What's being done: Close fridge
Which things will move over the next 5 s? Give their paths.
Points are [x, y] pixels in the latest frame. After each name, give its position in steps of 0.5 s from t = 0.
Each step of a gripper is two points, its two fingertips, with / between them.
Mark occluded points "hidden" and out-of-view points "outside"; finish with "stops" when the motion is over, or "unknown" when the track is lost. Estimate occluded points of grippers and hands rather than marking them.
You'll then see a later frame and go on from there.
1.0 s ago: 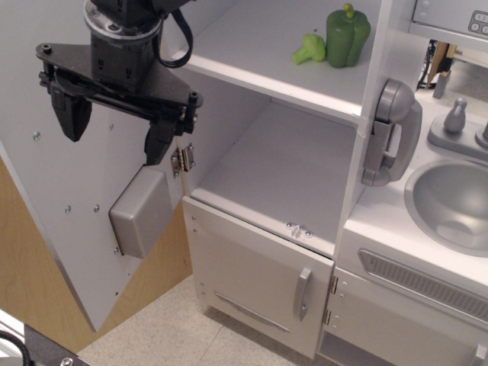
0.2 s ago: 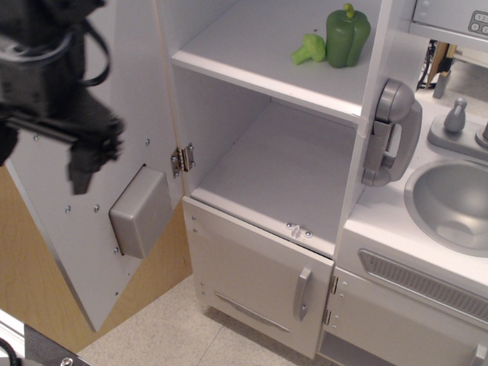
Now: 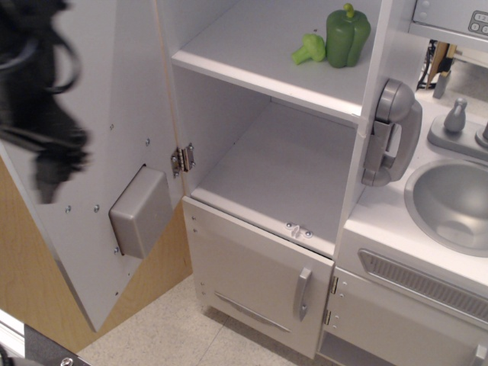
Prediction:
white upper fridge door: [90, 130] [90, 130] [90, 130] [90, 130] [94, 130] [125, 133] [187, 137] [217, 133] [243, 128] [252, 123] [261, 117]
black two-finger gripper: [0, 174]/[46, 203] [0, 181]/[0, 210] outside outside outside [0, 172]/[55, 196] [75, 154]/[138, 175] [130, 113]/[194, 127] [173, 82]/[233, 92] [185, 76]/[243, 84] [196, 69]/[253, 75]

